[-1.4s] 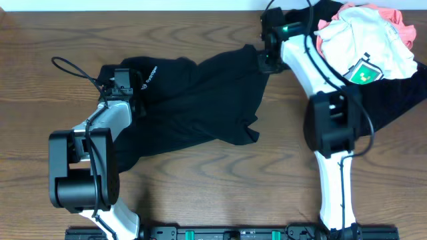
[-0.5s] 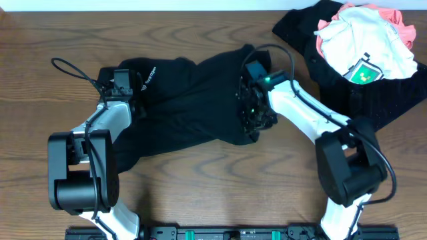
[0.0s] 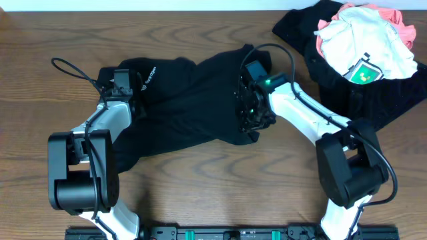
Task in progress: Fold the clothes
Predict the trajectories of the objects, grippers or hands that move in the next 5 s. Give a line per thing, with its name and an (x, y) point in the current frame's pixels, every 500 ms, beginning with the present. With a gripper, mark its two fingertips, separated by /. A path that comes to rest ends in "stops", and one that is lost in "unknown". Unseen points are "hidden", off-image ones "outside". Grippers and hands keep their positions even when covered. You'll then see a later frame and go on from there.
robot's left gripper: (124, 115)/(124, 114) (124, 115)/(124, 114) (124, 115)/(124, 114) (116, 91)/(117, 91) (133, 75)/(133, 75) (138, 64)/(139, 64) (137, 68)/(138, 68) (132, 69)/(132, 69) (115, 72)/(115, 72) (96, 45)/(97, 45) (110, 49)/(112, 48)
robot's right gripper: (241, 129)/(249, 128) (244, 123)/(244, 123) (250, 86)/(250, 86) (249, 72)/(262, 73) (242, 94)/(242, 94) (235, 106)/(235, 106) (239, 114)/(239, 114) (250, 127)/(250, 127) (267, 136)/(267, 136) (266, 130)/(266, 130) (260, 101)/(260, 101)

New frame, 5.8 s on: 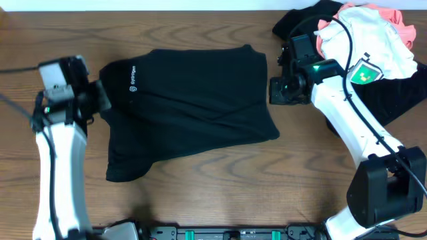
robot's left gripper: (97, 97)/(98, 96) (109, 151)/(110, 150) (123, 176)/(123, 175) (119, 174)/(127, 164) (120, 175)/(131, 159) (122, 168)/(129, 158) (125, 161)/(126, 160) (117, 145)/(117, 144) (116, 144)/(116, 143) stops
robot's right gripper: (277, 96)/(277, 96) (279, 93)/(279, 93) (283, 88)/(283, 88) (286, 86)/(286, 86) (286, 86)/(286, 86) (286, 86)/(286, 86) (286, 86)/(286, 86) (286, 89)/(286, 89) (286, 94)/(286, 94) (276, 99)/(281, 99) (273, 124)/(282, 123)

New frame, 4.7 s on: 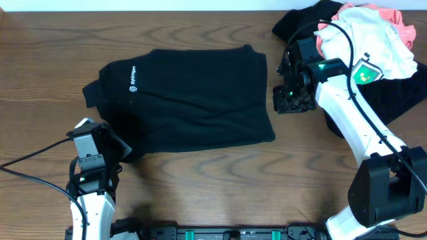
black T-shirt: (182, 102) (182, 102) (182, 100) (181, 99) (179, 95) (166, 99) (167, 105) (175, 117) (183, 128) (189, 140) (195, 157)
robot's left gripper: (114, 142)/(115, 142) (114, 143)/(115, 142) (114, 144)/(115, 143) (115, 144)/(115, 143) (100, 124)/(100, 123) (77, 105)/(77, 105) (52, 98)/(53, 98) (42, 110)/(43, 110) (40, 131)/(42, 130) (41, 134)/(42, 134) (51, 176)/(52, 176)
robot's right gripper: (276, 107)/(285, 107) (270, 130)/(279, 130) (267, 133)/(277, 132) (263, 137)/(263, 137) (262, 114)/(262, 114) (272, 74)/(272, 74) (288, 48)/(288, 48) (304, 49)/(304, 49) (318, 54)/(318, 54) (330, 61)/(330, 61) (336, 89)/(336, 89)

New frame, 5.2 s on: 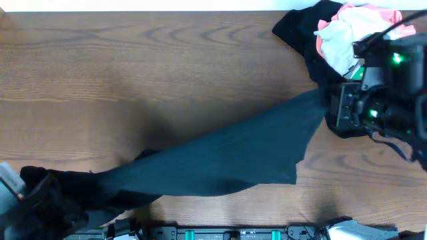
black T-shirt: (197, 163) (193, 146) (188, 122) (182, 104) (175, 93) (169, 82) (162, 73) (155, 71) (148, 69) (152, 71) (173, 79)
robot's left gripper: (52, 176)/(53, 176) (65, 130)/(66, 130) (71, 81)/(71, 80) (58, 81)/(59, 81) (51, 143)/(52, 143) (29, 52)/(30, 51) (17, 89)/(19, 89) (23, 96)/(24, 96) (36, 34)/(37, 34) (33, 136)/(34, 135) (47, 45)/(48, 44)
robot's right gripper: (329, 90)/(329, 90) (304, 76)/(304, 76) (291, 45)/(291, 45) (298, 39)/(298, 39) (327, 62)/(327, 62) (326, 7)/(326, 7) (338, 25)/(338, 25) (339, 24)/(339, 24) outside (326, 40)/(326, 40) (316, 11)/(316, 11)

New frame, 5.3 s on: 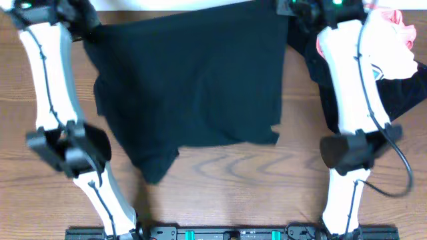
black T-shirt: (185, 84) (182, 90) (182, 90) (182, 90) (182, 90) (182, 90) (182, 90) (182, 90) (182, 90) (182, 90) (180, 94)
robot's left gripper: (88, 25)/(91, 23) (77, 36)/(108, 25) (88, 62)/(90, 61) (102, 90)/(102, 90) (114, 114)/(115, 114) (125, 121)/(125, 121) (138, 147)/(139, 147) (148, 155)/(149, 154) (140, 157)/(158, 149) (146, 159)/(151, 157) (134, 168)/(135, 168)
robot's right gripper: outside outside (290, 29)/(290, 29) (289, 50)/(289, 50) (306, 55)/(306, 55) (294, 86)/(294, 86) (274, 95)/(274, 95) (269, 107)/(269, 107) (267, 107)/(267, 107) stops

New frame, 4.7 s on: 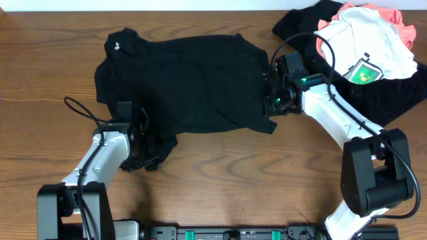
robot's left gripper: (147, 163)/(148, 162) (129, 167)/(130, 167) stops
robot's right gripper: (266, 107)/(266, 107) (264, 94)/(264, 94) (243, 59)/(243, 59) (224, 52)/(236, 47) (228, 50)/(228, 50) (243, 19)/(243, 19) (240, 23)/(262, 21) (268, 49)/(280, 48) (260, 109)/(272, 107) (261, 123)/(273, 121) (259, 133)/(269, 132)

